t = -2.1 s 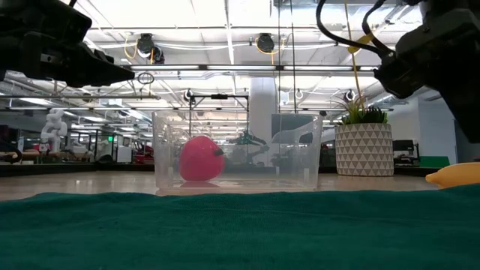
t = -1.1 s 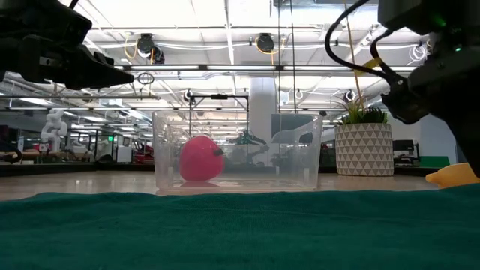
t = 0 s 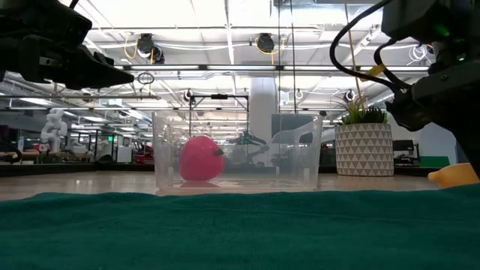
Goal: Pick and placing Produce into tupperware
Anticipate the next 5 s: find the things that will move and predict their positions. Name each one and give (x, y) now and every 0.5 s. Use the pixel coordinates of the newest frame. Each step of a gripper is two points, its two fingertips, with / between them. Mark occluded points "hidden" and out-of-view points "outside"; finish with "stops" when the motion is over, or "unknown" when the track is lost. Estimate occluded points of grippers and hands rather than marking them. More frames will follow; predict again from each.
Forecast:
yellow toy banana bunch: (474, 177) (473, 177) (472, 176) (472, 176) (472, 176) (472, 176) (474, 176) (475, 174) (475, 169) (460, 149) (442, 126)
robot's right gripper: outside (474, 173)/outside (472, 169)/outside (474, 173)/outside (474, 185)/outside outside outside outside outside (446, 156)/(455, 163) (426, 137)/(432, 144)

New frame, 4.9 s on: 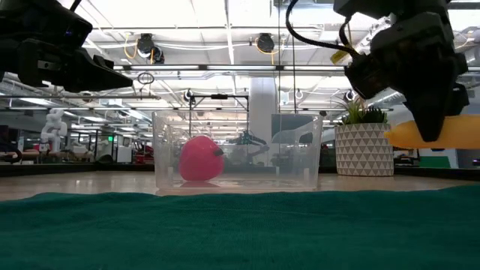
yellow toy banana bunch: (447, 133) (422, 100) (397, 80) (387, 66) (378, 62) (361, 60) (356, 75) (317, 77) (294, 76) (275, 75) (260, 75)
robot's right gripper: (431, 143)/(438, 150) (408, 111)/(413, 119) (387, 89)/(393, 97) (378, 74)/(384, 83) (373, 69)/(379, 77) (357, 65)/(363, 73) (353, 80)/(359, 87) (315, 83)/(321, 90) (290, 83)/(297, 90) (270, 76)/(277, 85) (258, 72)/(263, 82)

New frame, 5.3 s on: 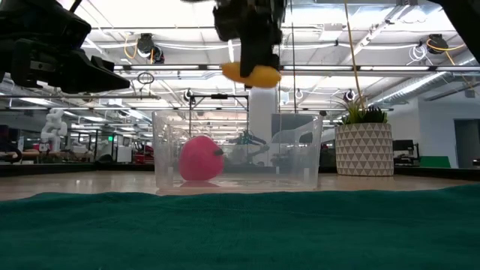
yellow toy banana bunch: (251, 74) (251, 107) (249, 101) (250, 111) (252, 120) (254, 130) (256, 140) (257, 148) (259, 156) (260, 163) (259, 163)
robot's left gripper: (129, 84)/(127, 84) (127, 87)/(125, 87) (127, 89)/(125, 89) (126, 89)/(125, 89) (126, 92)/(124, 92) stops
robot's right gripper: (248, 77)/(252, 86) (249, 111)/(250, 117) (248, 105)/(246, 115) (258, 121)/(254, 130) (254, 123)/(249, 132) (265, 141)/(257, 149) (255, 143)/(246, 149) (255, 145)/(245, 149) (254, 147)/(244, 152) (257, 167)/(248, 172) (257, 168)/(248, 172)

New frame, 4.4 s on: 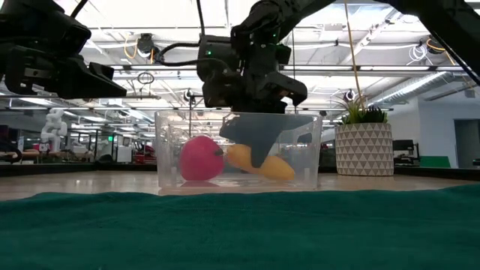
robot's right gripper: (258, 166)/(249, 170) (257, 168)/(249, 172) (259, 168)/(250, 173) (259, 168)/(250, 173) (259, 170)/(249, 174) (258, 170)/(249, 174) (259, 170)/(246, 175) (257, 166)/(245, 172) (243, 132)/(232, 139) (233, 130)/(228, 133) (230, 100)/(230, 100)

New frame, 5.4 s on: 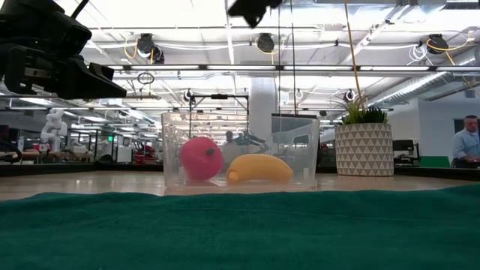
robot's left gripper: (125, 93)/(123, 93) (125, 93)/(123, 92) (126, 92)/(124, 92) (126, 92)/(124, 92) (126, 92)/(124, 92) (126, 92)/(124, 92) (126, 92)/(124, 92) (129, 88)/(127, 88) (115, 82)/(112, 81) (107, 48)/(103, 47) outside
robot's right gripper: (231, 12)/(231, 12) outside outside (325, 0)/(325, 0) outside (362, 9)/(362, 9) (371, 17)/(371, 17) (362, 53)/(362, 53) (363, 52)/(363, 52) (363, 55)/(363, 55) (363, 58)/(363, 58)

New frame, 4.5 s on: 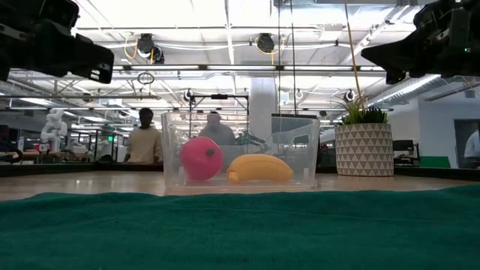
robot's left gripper: (108, 51)/(105, 50) outside outside outside outside outside outside (4, 35)/outside outside outside outside
robot's right gripper: (363, 55)/(363, 55) (363, 58)/(363, 58) (363, 58)/(363, 58) (363, 59)/(363, 59) (363, 61)/(363, 61) (363, 61)/(363, 61) (363, 62)/(363, 62) stops

